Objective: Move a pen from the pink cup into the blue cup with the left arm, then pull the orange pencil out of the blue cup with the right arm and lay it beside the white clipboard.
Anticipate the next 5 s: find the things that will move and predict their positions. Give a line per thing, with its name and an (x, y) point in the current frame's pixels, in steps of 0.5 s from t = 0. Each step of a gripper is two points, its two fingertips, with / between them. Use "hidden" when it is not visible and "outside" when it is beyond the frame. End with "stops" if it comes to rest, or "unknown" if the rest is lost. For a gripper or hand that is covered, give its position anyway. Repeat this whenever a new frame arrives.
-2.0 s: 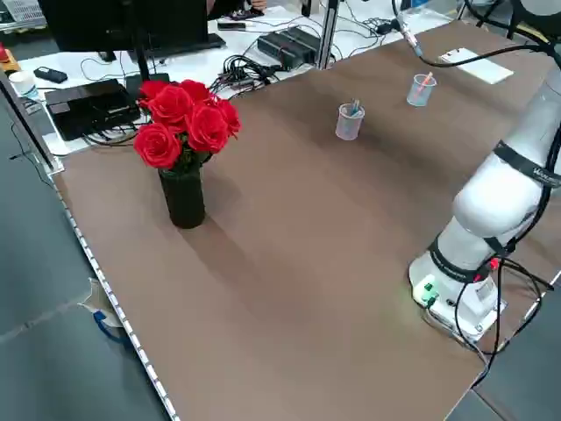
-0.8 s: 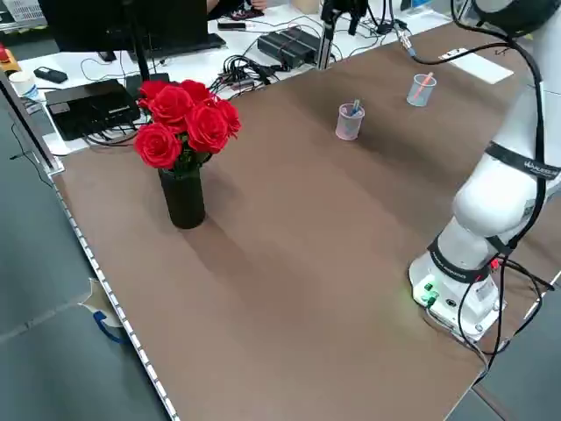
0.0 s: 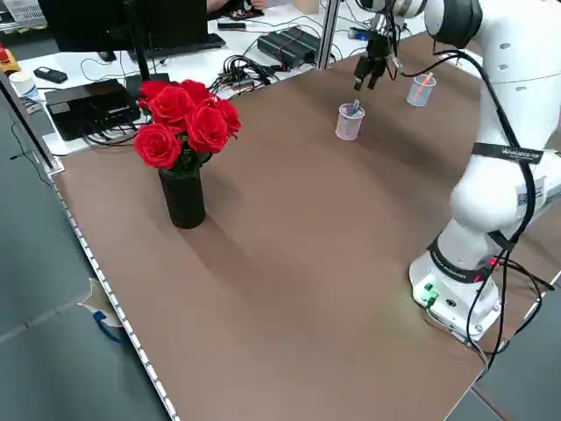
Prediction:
blue pen: (351, 117) (351, 117) (351, 117) (351, 117) (351, 117) (351, 117) (356, 104) (369, 91) (394, 82) (419, 74) (427, 76)
left gripper: (357, 89)/(371, 89) (354, 96)/(365, 97) (352, 101)/(362, 102) (352, 102)/(361, 103) (352, 102)/(359, 103) (353, 102)/(358, 103) (357, 87)/(361, 88) (371, 72)/(374, 73) (397, 64)/(400, 65) (423, 56)/(426, 57) (430, 57)/(434, 58)

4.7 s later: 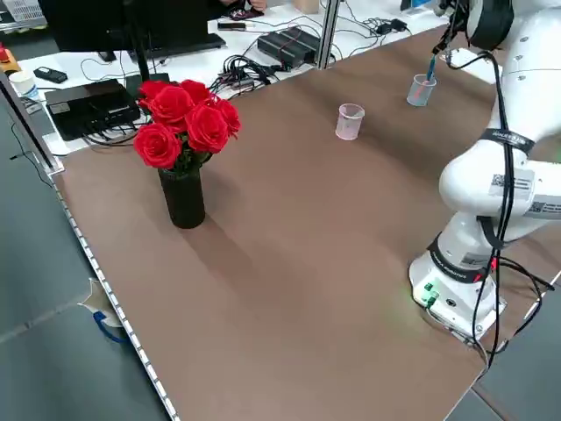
blue pen: (430, 71) (425, 79) (422, 85) stops
left gripper: (433, 53)/(437, 54) (429, 60)/(432, 61) (418, 59)/(423, 61) (399, 48)/(406, 50) (380, 36)/(389, 39) outside outside outside (306, 22)/(337, 17) (308, 24)/(337, 17) (309, 26)/(338, 18)
right gripper: outside outside outside outside outside outside (430, 53)/(443, 60) (426, 59)/(439, 66) (423, 69)/(435, 74) stops

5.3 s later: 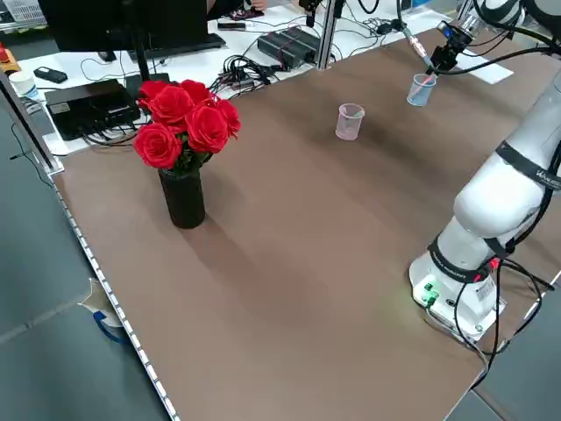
orange pencil: (422, 86) (422, 86) (422, 86) (422, 86) (422, 85) (422, 84) (424, 80) (434, 66) (444, 53) (455, 44) (472, 55)
right gripper: (427, 73)/(436, 75) (428, 73)/(435, 75) (429, 73)/(435, 75) (430, 73)/(435, 75) (430, 72)/(434, 74) (431, 71)/(435, 73) (434, 66)/(437, 68) (443, 52)/(446, 54) (451, 37)/(455, 39) (461, 28)/(465, 29) (474, 39)/(478, 40)

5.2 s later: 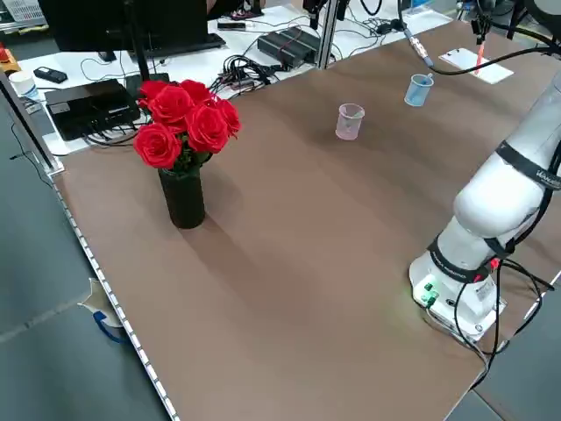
orange pencil: (479, 59) (467, 64) (461, 68) (460, 71) stops
right gripper: (479, 44)/(483, 44) (465, 49)/(470, 49) (455, 54)/(460, 54) (446, 58)/(451, 58) (437, 62)/(443, 62) (441, 38)/(450, 37) (444, 18)/(456, 18) outside outside outside outside

